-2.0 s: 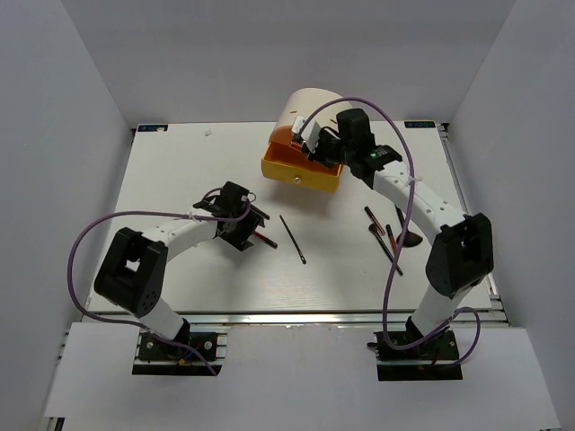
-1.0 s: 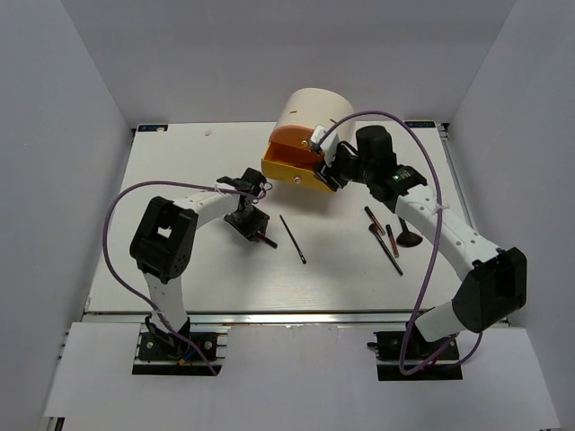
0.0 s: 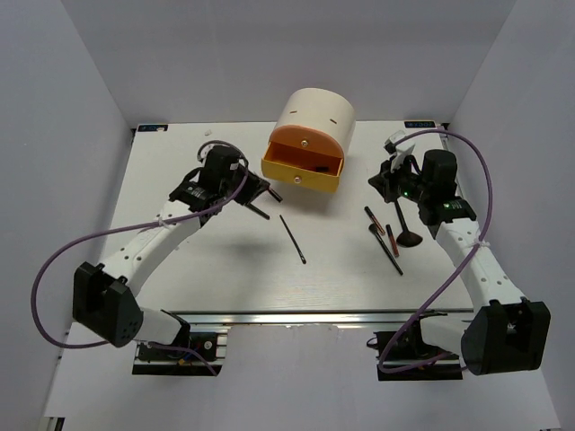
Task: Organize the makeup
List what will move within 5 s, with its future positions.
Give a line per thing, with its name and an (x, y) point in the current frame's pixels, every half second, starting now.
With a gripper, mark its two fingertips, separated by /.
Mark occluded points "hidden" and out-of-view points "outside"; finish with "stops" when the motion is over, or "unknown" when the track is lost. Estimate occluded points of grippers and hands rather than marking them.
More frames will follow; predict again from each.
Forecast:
red lip gloss with black cap: (269, 189) (288, 155) (297, 157) hidden hidden (306, 161) (308, 157) hidden hidden hidden hidden
orange-red lip gloss with black cap: (314, 168) (314, 168) (316, 166) (325, 160) (326, 159) (326, 159) (326, 159) (323, 158) hidden hidden hidden
brownish-red lip gloss with black cap: (375, 221) (375, 221) (375, 221) (375, 221) (375, 221) (375, 221) (375, 216) (362, 199) (319, 169) (311, 155) hidden
robot's left gripper: (265, 187)/(267, 184) (285, 152)/(287, 150) (291, 153)/(296, 141) (289, 144)/(290, 142) (246, 187)/(259, 175) (238, 205)/(251, 192) (238, 213)/(251, 199) stops
robot's right gripper: (370, 179)/(370, 179) (379, 182)/(379, 182) (386, 185)/(386, 185) (382, 210)/(388, 208) (367, 213)/(378, 207) (369, 217)/(376, 213) (370, 213)/(372, 211) (368, 182)/(371, 180) (312, 167)/(314, 163) (303, 158)/(306, 149) (325, 149)/(329, 143)

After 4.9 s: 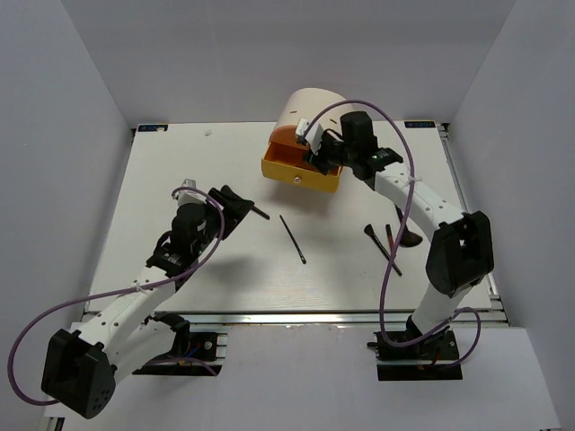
yellow drawer: (302, 168) (302, 168) (302, 168) (302, 168) (302, 168) (302, 168) (302, 168) (304, 166) (307, 161) stops
coral lip gloss with black cap: (390, 241) (391, 241) (392, 241) (391, 241) (380, 212) (323, 166) (306, 161) (311, 157) hidden hidden hidden
robot's left gripper: (239, 215)/(252, 202) (242, 212)/(248, 206) (241, 216)/(252, 205) (237, 217)/(247, 206) (243, 217)/(253, 204) (260, 205)/(265, 194) (277, 193)/(280, 186) (292, 177)/(292, 177) (297, 168)/(298, 166) (299, 168)/(299, 166) (299, 176)/(303, 169)
robot's right gripper: (305, 161)/(310, 147) (379, 193)/(394, 185) (380, 237)/(395, 232) (384, 234)/(390, 232) (375, 216)/(377, 215) (310, 153)/(311, 150) (297, 161)/(299, 152) (301, 149)/(304, 142) (323, 156)/(327, 150) (333, 175)/(338, 170) (342, 182)/(347, 177)

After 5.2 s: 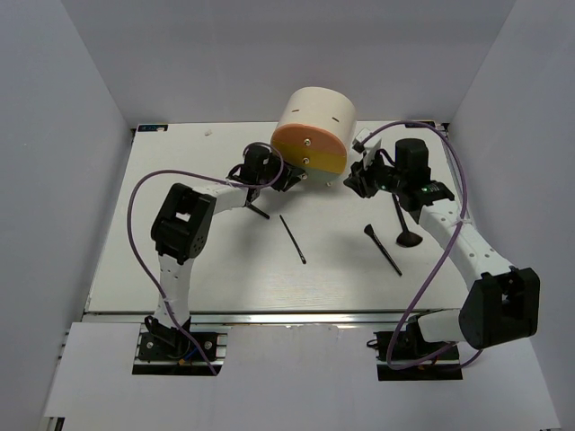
grey-green drawer: (306, 172) (306, 172) (308, 172) (307, 176) (306, 182) stops
black makeup brush: (384, 250) (384, 250) (384, 250) (384, 250) (384, 250) (384, 250) (384, 250) (381, 250) (370, 234) (313, 192) (306, 186)
robot's left gripper: (300, 178)/(304, 171) (303, 181)/(307, 173) (306, 178)/(308, 174) (304, 187)/(306, 182) (304, 204)/(306, 199) (295, 204)/(304, 191) (251, 197)/(270, 181) (216, 213)/(235, 194) (218, 219)/(236, 200) (223, 221)/(240, 203) (229, 222)/(244, 204)
robot's right gripper: (344, 181)/(349, 175) (346, 180)/(351, 175) (347, 181)/(352, 176) (347, 187)/(352, 182) (347, 193)/(354, 186) (362, 234)/(376, 221) (376, 256)/(389, 247) (379, 253)/(383, 250) (369, 240)/(370, 238) (313, 192)/(314, 190) (308, 186)/(310, 176)

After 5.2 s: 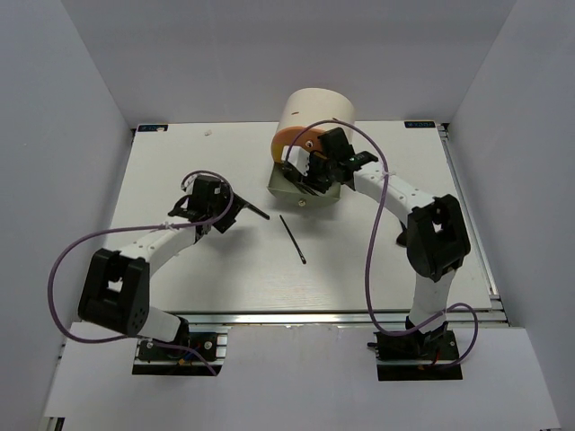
black powder brush: (245, 202) (245, 202) (243, 205) (248, 194) (284, 175) (303, 184) stops
black fan brush: (404, 223) (404, 223) (404, 223) (404, 223) (404, 223) (404, 223) (404, 223) (404, 223) (404, 223) (405, 223) (397, 214)
robot's left gripper: (235, 219)/(247, 203) (242, 209)/(254, 195) (241, 212)/(248, 207) (242, 219)/(244, 217) (290, 175)/(291, 173) (311, 169)/(312, 166) (311, 182)/(313, 170) (302, 175)/(312, 158) (253, 182)/(272, 166) (243, 203)/(262, 186) (244, 219)/(263, 201)
robot's right gripper: (308, 186)/(310, 175) (332, 172)/(340, 161) (339, 190)/(348, 180) (348, 182)/(358, 172) (365, 182)/(383, 171) (372, 182)/(394, 171) (377, 190)/(403, 179) (383, 216)/(406, 208) (393, 214)/(407, 209) (402, 215)/(407, 214) (392, 217)/(394, 216)

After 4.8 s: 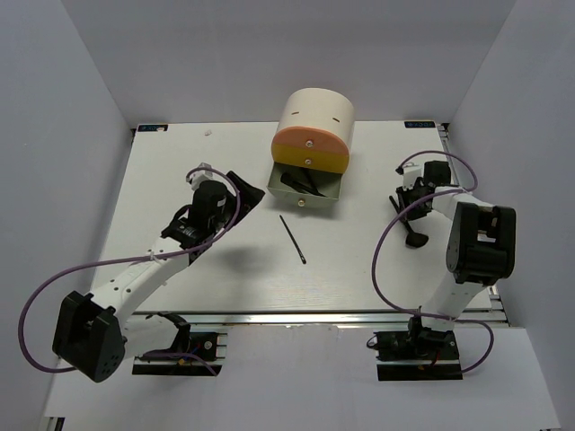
black fan brush: (408, 224) (360, 194) (304, 176) (307, 182) hidden (309, 181) (309, 181) (309, 181) hidden (309, 181) (309, 181)
thin black eye brush: (293, 239) (293, 239) (293, 239) (293, 239) (293, 239) (293, 239) (293, 239) (290, 235) (279, 222) (295, 175) (301, 184)
robot's left gripper: (243, 210)/(262, 192) (251, 237)/(269, 218) (263, 240)/(279, 222) (265, 241)/(280, 223) (259, 223)/(259, 223) (221, 225)/(230, 213) (217, 231)/(227, 219) (215, 233)/(225, 221) (222, 228)/(230, 216) (258, 211)/(259, 208) (279, 211)/(279, 211)
robot's right gripper: (401, 217)/(403, 216) (345, 196)/(346, 193) (297, 170)/(298, 166) (303, 180)/(306, 169) (293, 209)/(293, 209) (298, 252)/(306, 242) (292, 246)/(298, 240) (294, 238)/(294, 238) (284, 228)/(284, 228) (302, 173)/(302, 173) (303, 183)/(305, 177)

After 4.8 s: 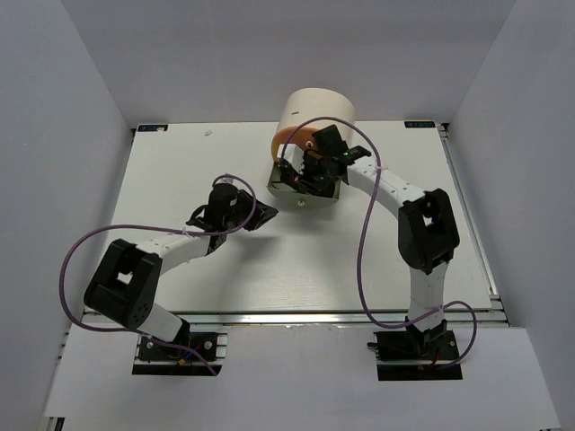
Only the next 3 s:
grey-green drawer: (305, 185) (305, 185) (305, 184) (305, 179) (308, 171) stops
robot's left gripper: (275, 212)/(276, 210) (282, 213)/(282, 213) (245, 204)/(257, 192) (224, 213)/(238, 199) (222, 216)/(236, 201) (222, 216)/(236, 201) (228, 199)/(248, 188)
robot's right gripper: (302, 189)/(304, 179) (307, 198)/(307, 198) (316, 210)/(316, 209) (307, 203)/(310, 195) (306, 195)/(315, 179) (306, 206)/(316, 184) (314, 192)/(334, 172)

